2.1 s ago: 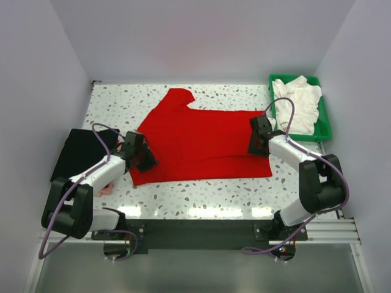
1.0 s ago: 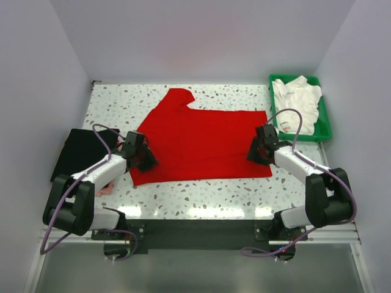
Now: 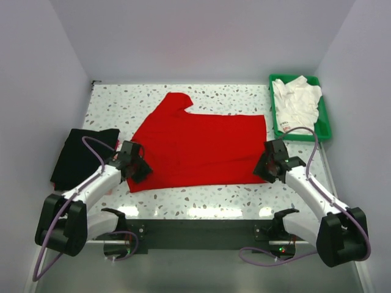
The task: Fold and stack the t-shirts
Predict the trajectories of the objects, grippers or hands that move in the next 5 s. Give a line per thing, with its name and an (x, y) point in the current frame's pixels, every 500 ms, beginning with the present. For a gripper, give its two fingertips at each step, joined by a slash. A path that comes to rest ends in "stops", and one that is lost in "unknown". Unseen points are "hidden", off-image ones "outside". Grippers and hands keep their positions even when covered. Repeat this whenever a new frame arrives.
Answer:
red t-shirt: (195, 147) (195, 147) (195, 147) (195, 147) (195, 147) (195, 147) (195, 146) (195, 146) (194, 145) (194, 142) (193, 139)
robot's left gripper: (146, 177)/(152, 172) (145, 104)/(154, 98) (155, 96)/(165, 94) (161, 96)/(172, 95) (168, 96)/(173, 95) (169, 93)/(169, 93) (162, 86)/(162, 86) (158, 89)/(158, 89) (156, 90)/(156, 90) (155, 85)/(155, 85) (156, 80)/(156, 80)
robot's right gripper: (254, 173)/(261, 177) (233, 129)/(241, 131) (225, 109)/(232, 110) (223, 108)/(230, 109) (223, 109)/(230, 110) (229, 111)/(236, 112) (244, 112)/(252, 114) (254, 114)/(260, 116) (257, 114)/(263, 115) (258, 111)/(259, 111) (258, 111)/(258, 111)

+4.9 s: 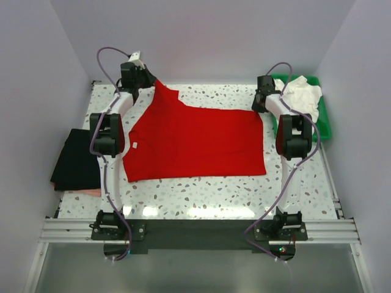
red t-shirt: (192, 139) (193, 139) (193, 142) (194, 148) (194, 152) stops
robot's left gripper: (156, 78)/(156, 78) (152, 82)/(152, 82) (148, 90)/(148, 90) (144, 110)/(144, 110) (140, 128)/(140, 128) (140, 145)/(140, 145) (139, 154)/(139, 154) (139, 157)/(139, 156) (138, 159)/(142, 155) (146, 134)/(152, 128) (152, 133)/(156, 130)
robot's right gripper: (257, 111)/(258, 111) (261, 111)/(261, 111) (263, 116)/(263, 116) (263, 127)/(264, 127) (264, 136)/(265, 136) (263, 143)/(263, 143) (260, 145)/(265, 148) (259, 146)/(264, 149) (232, 142)/(238, 143) (223, 144)/(229, 145) (224, 147)/(230, 148)

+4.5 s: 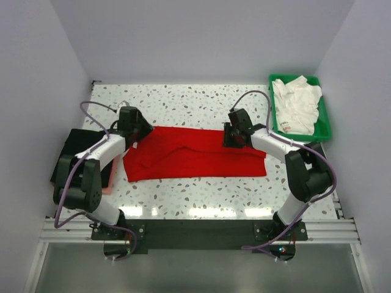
robot's left gripper: (147, 133)/(153, 128) (152, 132)/(156, 130) (153, 137)/(155, 135) (157, 137)/(157, 137) (162, 139)/(162, 138) (156, 135)/(161, 132) (154, 137)/(159, 134) (157, 138)/(157, 138) (163, 143)/(163, 143) (173, 155)/(173, 155) (173, 162)/(173, 162)

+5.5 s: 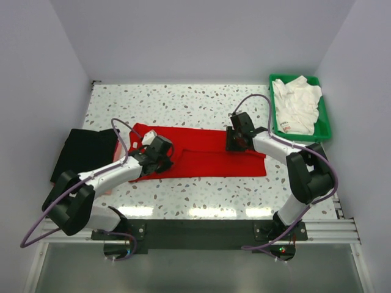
red t-shirt: (195, 153) (195, 153) (195, 153) (196, 151) (195, 148) (189, 147) (183, 147) stops
robot's left gripper: (170, 165)/(170, 165) (169, 167)/(169, 167) (167, 162)/(174, 159) (154, 156)/(157, 154) (159, 133)/(162, 131) (178, 108)/(186, 104) (184, 99)/(193, 94) (159, 98)/(166, 93) (149, 159)/(154, 155) (145, 174)/(152, 170) (154, 175)/(154, 175)
robot's right gripper: (226, 149)/(232, 149) (228, 148)/(234, 149) (234, 146)/(240, 147) (236, 140)/(242, 141) (237, 152)/(243, 153) (192, 182)/(198, 183) (179, 183)/(186, 183) (205, 141)/(213, 143) (211, 112)/(220, 113) (206, 110)/(214, 111) (208, 110)/(208, 110)

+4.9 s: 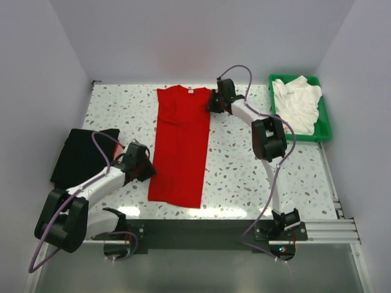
robot's left gripper: (152, 175)/(156, 172) (157, 176)/(157, 176) (156, 177)/(160, 175) (153, 182)/(155, 181) (157, 189)/(159, 188) (159, 192)/(159, 192) stops
robot's right gripper: (206, 110)/(209, 110) (214, 106)/(214, 107) (218, 114)/(227, 117) (200, 178)/(208, 176) (196, 199)/(203, 194) (199, 200)/(203, 198) (203, 201)/(206, 199) (197, 200)/(205, 196) (202, 199)/(203, 199) (203, 198)/(207, 196) (198, 199)/(203, 197)

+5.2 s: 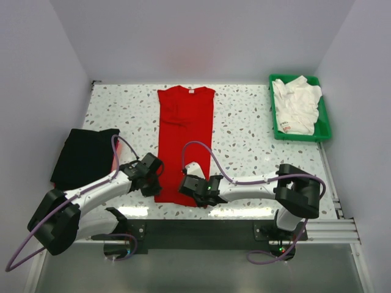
robot's left gripper: (159, 193)/(159, 193) (159, 194)/(159, 194) (159, 194)/(159, 194) (158, 197)/(158, 197) (157, 196)/(164, 194) (165, 196)/(170, 196) (164, 199)/(169, 199) (164, 200)/(164, 200) (160, 200)/(160, 200) (159, 200)/(159, 200) (157, 201)/(157, 201)
robot's right gripper: (200, 199)/(201, 198) (205, 198)/(205, 198) (213, 199)/(213, 199) (214, 202)/(218, 199) (207, 197)/(213, 194) (206, 197)/(212, 194) (208, 199)/(214, 196) (209, 200)/(217, 197) (208, 200)/(216, 198) (206, 201)/(214, 198) (205, 202)/(212, 199)

